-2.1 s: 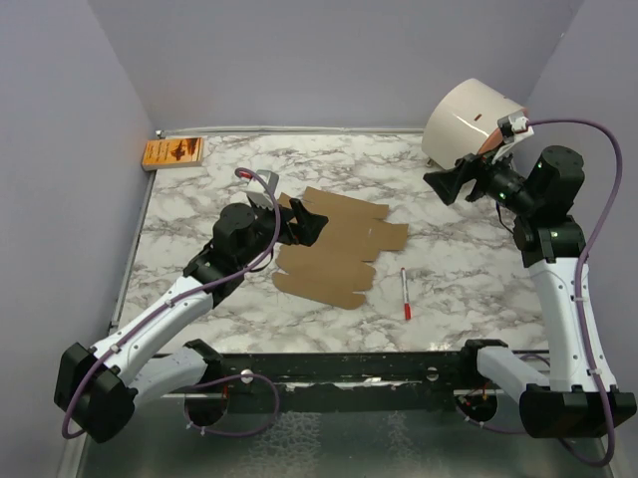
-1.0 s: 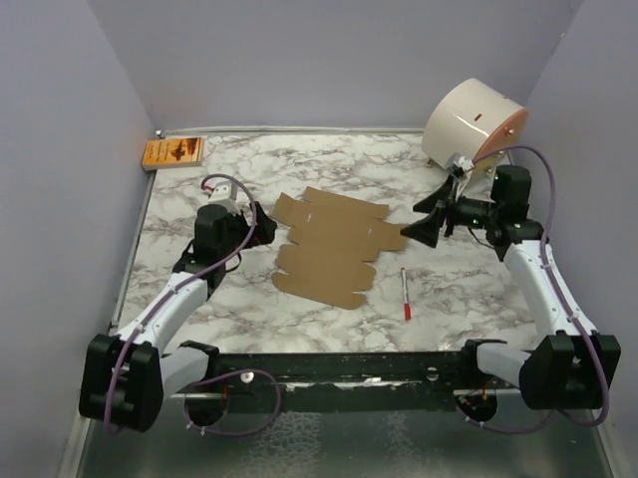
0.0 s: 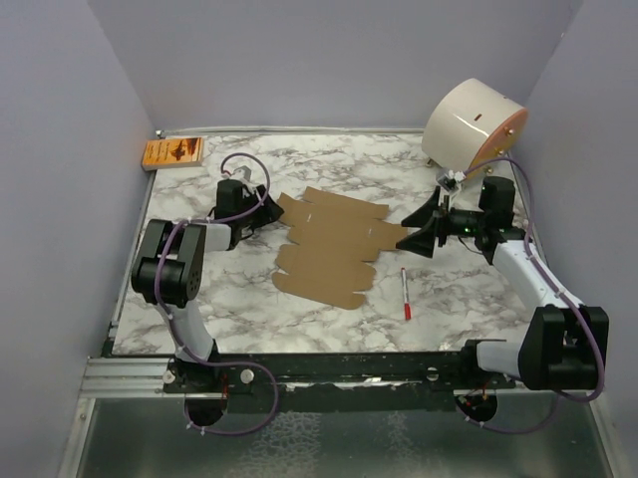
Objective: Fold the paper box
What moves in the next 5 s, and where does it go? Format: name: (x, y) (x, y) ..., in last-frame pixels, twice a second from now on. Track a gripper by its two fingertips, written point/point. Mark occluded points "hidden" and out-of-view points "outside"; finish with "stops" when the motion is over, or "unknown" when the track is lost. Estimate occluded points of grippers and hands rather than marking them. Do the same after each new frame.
brown cardboard box blank: (332, 245) (329, 238) (329, 230) (330, 224) (336, 228) (336, 228) (337, 228) (338, 227) (348, 217) (359, 205) (361, 203)
robot's left gripper: (267, 215)/(281, 210) (281, 196)/(281, 196) (284, 164)/(284, 164) (311, 168)/(311, 168) (322, 173)/(322, 173) (323, 173)/(323, 173) (323, 173)/(323, 173) (324, 174)/(324, 174) (274, 157)/(299, 176) (249, 187)/(271, 196) (265, 204)/(282, 215)
robot's right gripper: (397, 243)/(402, 222) (397, 244)/(400, 223) (403, 221)/(402, 182) (369, 190)/(362, 150) (339, 189)/(333, 159) (337, 187)/(333, 157) (337, 184)/(333, 164) (335, 175)/(334, 172) (360, 167)/(359, 165) (387, 151)/(387, 149) (393, 147)/(394, 145)

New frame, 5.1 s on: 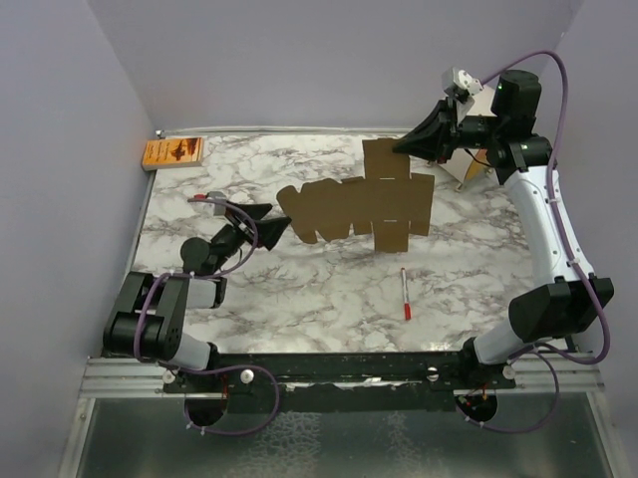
brown cardboard box blank: (362, 202) (362, 202) (359, 206) (357, 209) (354, 213) (348, 221) (340, 230) (335, 239) (336, 235) (336, 232) (337, 230)
robot's left gripper: (272, 204)/(289, 216) (288, 204)/(303, 218) (302, 209)/(302, 209) (295, 210)/(295, 210) (293, 211)/(293, 211) (290, 212)/(290, 212) (286, 214)/(286, 214) (288, 223)/(288, 223) (288, 220)/(288, 220) stops
robot's right gripper: (393, 147)/(393, 145) (393, 146)/(394, 145) (394, 146)/(394, 144) (396, 153)/(397, 150) (396, 157)/(397, 152) (391, 175)/(392, 169) (385, 201)/(388, 187) (384, 223)/(389, 198) (396, 224)/(402, 203) (394, 237)/(403, 220) (393, 236)/(403, 228)

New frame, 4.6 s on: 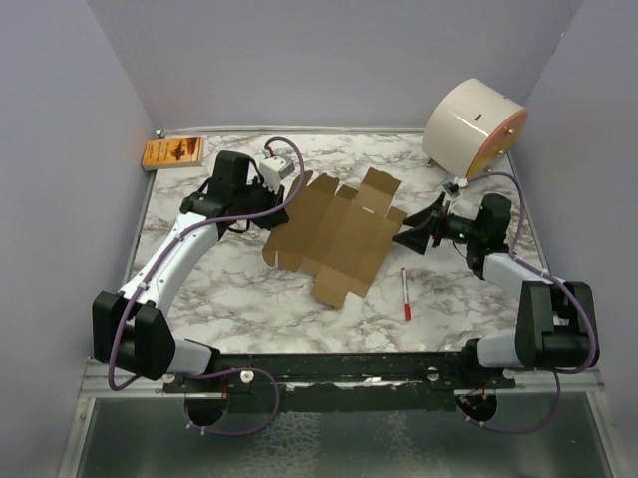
brown cardboard box blank: (336, 232) (337, 230) (338, 227) (340, 225) (343, 224) (345, 223) (347, 213) (354, 208) (356, 200) (344, 189) (350, 178)
robot's left gripper: (288, 219)/(288, 219) (289, 217)/(289, 217) (289, 217)/(289, 217) (292, 216)/(292, 216) (296, 218)/(296, 218) (299, 219)/(299, 219) (276, 212)/(300, 228) (270, 200)/(287, 208) (261, 213)/(273, 211) (264, 208)/(271, 203) (266, 206)/(270, 205)
robot's right gripper: (394, 236)/(403, 220) (392, 236)/(402, 229) (386, 240)/(393, 235) (387, 237)/(390, 235) (386, 236)/(390, 233) (388, 232)/(388, 232) (391, 224)/(391, 223) (392, 223)/(392, 222) (393, 221)/(393, 220) (400, 206)/(400, 205) (403, 200)/(403, 199)

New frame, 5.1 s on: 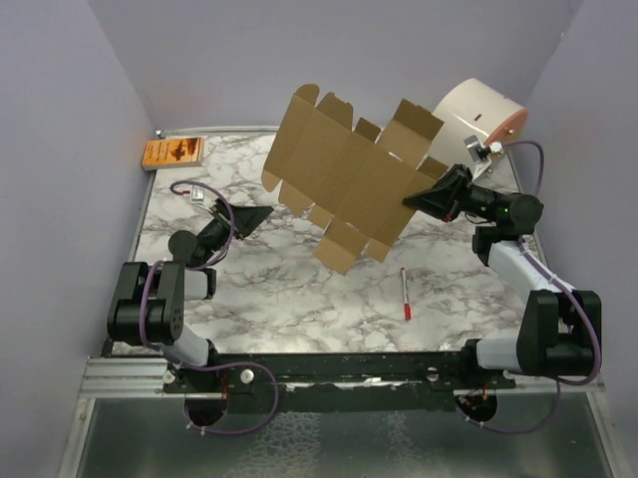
brown cardboard box blank: (352, 175) (350, 178) (349, 181) (348, 184) (347, 187) (347, 188) (347, 185) (340, 184) (338, 179) (325, 194) (327, 221)
robot's left gripper: (266, 208)/(270, 205) (265, 193)/(269, 195) (268, 184)/(270, 186) (280, 179)/(281, 181) (283, 183)/(283, 184) (285, 190)/(285, 192) (285, 192)/(285, 192) (281, 193)/(281, 193) (279, 191)/(279, 191) (288, 203)/(288, 203) (287, 212)/(287, 212)
robot's right gripper: (405, 197)/(405, 196) (405, 198)/(405, 197) (405, 200)/(405, 199) (405, 202)/(404, 201) (404, 204)/(404, 203) (405, 201)/(405, 200) (405, 201)/(405, 200) (407, 207)/(409, 190) (417, 205)/(423, 174) (416, 218)/(419, 182) (410, 217)/(415, 183)

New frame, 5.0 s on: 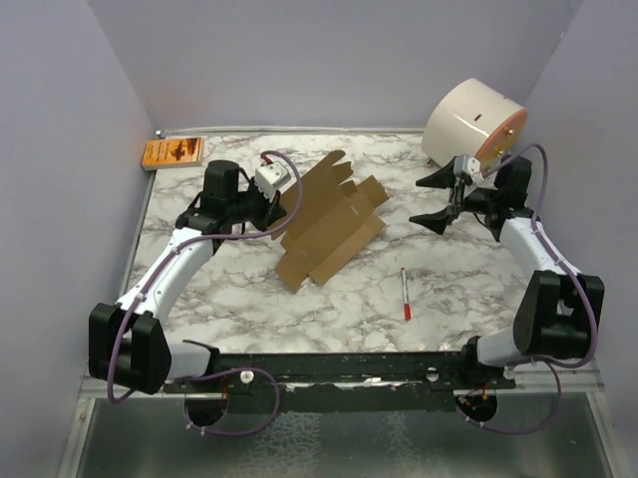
brown cardboard box blank: (327, 221) (331, 226) (333, 230) (334, 231) (334, 231) (334, 230) (331, 223) (330, 219) (334, 224) (337, 228) (338, 231)
robot's left gripper: (286, 212)/(286, 212) (294, 213)/(294, 213) (299, 215)/(299, 215) (299, 217)/(299, 217) (300, 216)/(300, 216) (300, 213)/(300, 213) (299, 210)/(299, 210) (304, 204)/(304, 204) (315, 214)/(315, 214) (317, 217)/(317, 217) (317, 220)/(317, 220)
robot's right gripper: (409, 217)/(415, 183) (397, 210)/(402, 184) (387, 205)/(392, 191) (387, 205)/(388, 202) (387, 205)/(387, 204) (387, 209)/(388, 208) (389, 204)/(389, 203) (389, 205)/(389, 204) (389, 221)/(389, 220) (390, 222)/(391, 219) (392, 229)/(393, 226)

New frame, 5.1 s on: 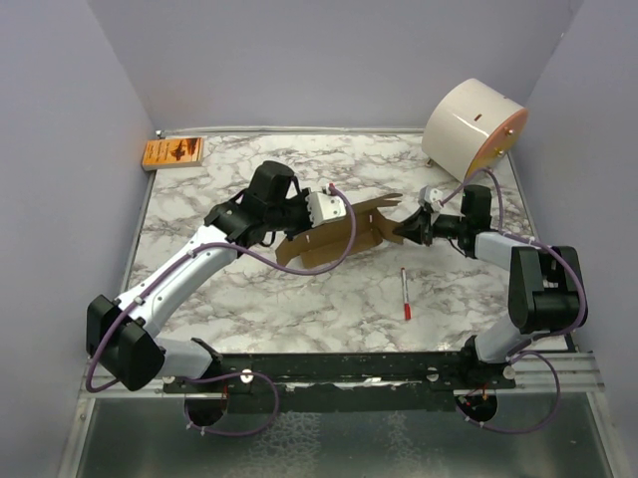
brown cardboard box blank: (339, 232) (340, 234) (341, 234) (342, 235) (344, 230) (342, 210) (339, 200) (342, 201) (342, 204) stops
robot's left gripper: (319, 221)/(319, 221) (320, 223)/(320, 223) (320, 223)/(320, 223) (321, 223)/(321, 223) (323, 223)/(323, 223) (327, 201)/(327, 201) (318, 197)/(318, 197) (323, 198)/(323, 198) (326, 200)/(326, 200) (328, 205)/(328, 205) (329, 206)/(329, 206)
robot's right gripper: (393, 231)/(393, 227) (393, 232)/(394, 227) (395, 231)/(396, 225) (397, 232)/(398, 227) (399, 224)/(399, 223) (388, 206)/(388, 205) (389, 200)/(390, 199) (386, 204)/(388, 202) (383, 212)/(386, 207) (385, 216)/(389, 206) (387, 217)/(389, 208)

